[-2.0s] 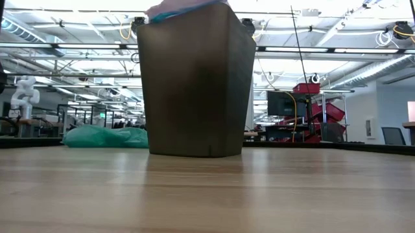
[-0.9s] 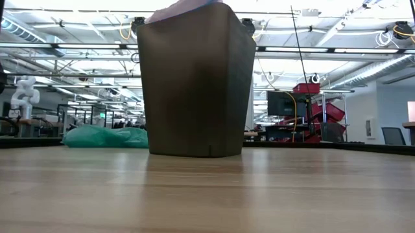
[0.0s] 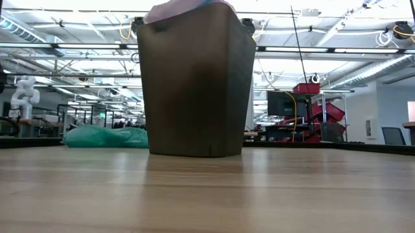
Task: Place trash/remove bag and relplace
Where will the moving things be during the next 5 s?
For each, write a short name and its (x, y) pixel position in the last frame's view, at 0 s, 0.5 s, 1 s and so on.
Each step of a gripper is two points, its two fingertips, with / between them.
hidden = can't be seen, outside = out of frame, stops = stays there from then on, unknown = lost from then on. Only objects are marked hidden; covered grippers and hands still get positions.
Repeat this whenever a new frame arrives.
pink translucent trash bag: (194, 57) (194, 57) (194, 56) (195, 58) (196, 61) (196, 61) (195, 60) (193, 56) (191, 52) (197, 36) (206, 30)
robot's right gripper: outside outside outside outside outside outside outside/(236, 0) outside/(193, 0) outside outside outside

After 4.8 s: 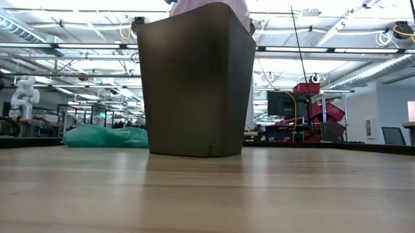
pink translucent trash bag: (204, 31) (209, 28) (211, 28) (212, 28) (212, 28) (212, 28) (212, 27) (213, 27) (213, 25) stops

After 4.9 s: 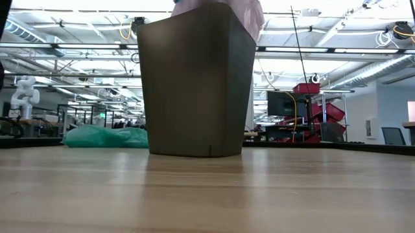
pink translucent trash bag: (215, 24) (215, 24) (214, 23) (213, 23) (212, 23) (213, 22) (215, 22) (217, 21) (225, 19) (228, 18) (229, 18)

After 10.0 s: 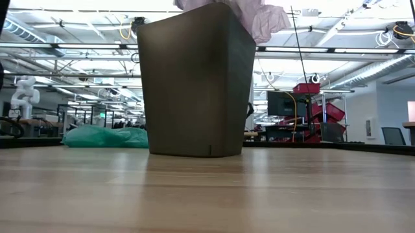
pink translucent trash bag: (229, 20) (229, 20) (229, 20) (216, 21) (209, 22) (204, 23) (203, 23) (204, 24) (204, 24) (201, 27) (200, 28)

